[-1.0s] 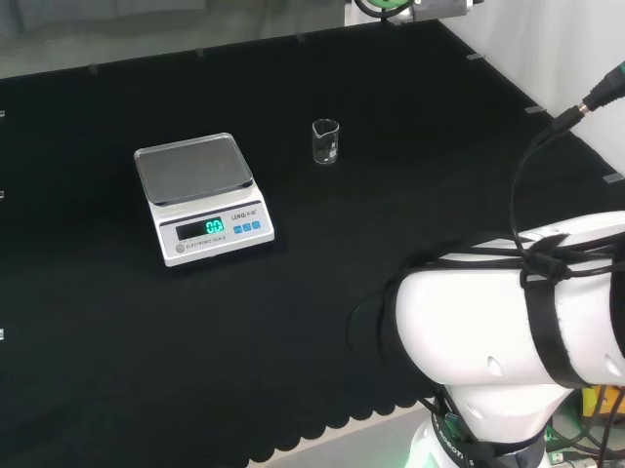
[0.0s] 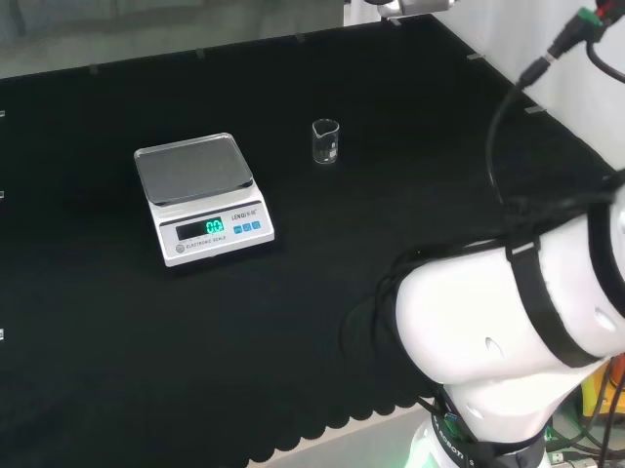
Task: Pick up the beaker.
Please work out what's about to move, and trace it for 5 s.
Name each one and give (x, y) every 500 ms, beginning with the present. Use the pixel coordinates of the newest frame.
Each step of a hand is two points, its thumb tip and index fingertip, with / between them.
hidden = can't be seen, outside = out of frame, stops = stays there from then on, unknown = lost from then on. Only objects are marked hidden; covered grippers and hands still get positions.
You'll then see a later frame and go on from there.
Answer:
five-fingered robot hand: outside (285, 8)/(376, 15) (292, 23)/(375, 31) (289, 39)/(367, 47) (281, 56)/(356, 63) (274, 81)/(345, 84) (285, 101)/(353, 104) (293, 114)/(357, 116) (296, 126)/(354, 123) (300, 138)/(351, 131) (304, 146)/(347, 135)

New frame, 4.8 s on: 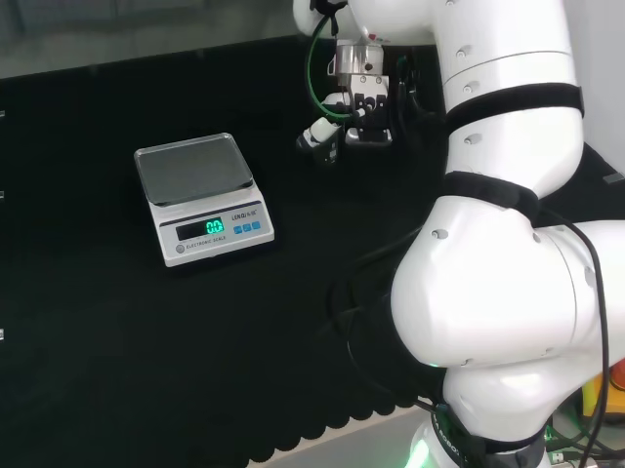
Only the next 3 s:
small glass beaker: (325, 141) (324, 141) (324, 141) (322, 144) (321, 145) (320, 135) (318, 122)
five-fingered robot hand: (302, 145)/(350, 136) (307, 147)/(344, 134) (312, 149)/(338, 132) (313, 153)/(335, 134) (313, 156)/(333, 136) (312, 146)/(332, 126) (311, 132)/(330, 112)

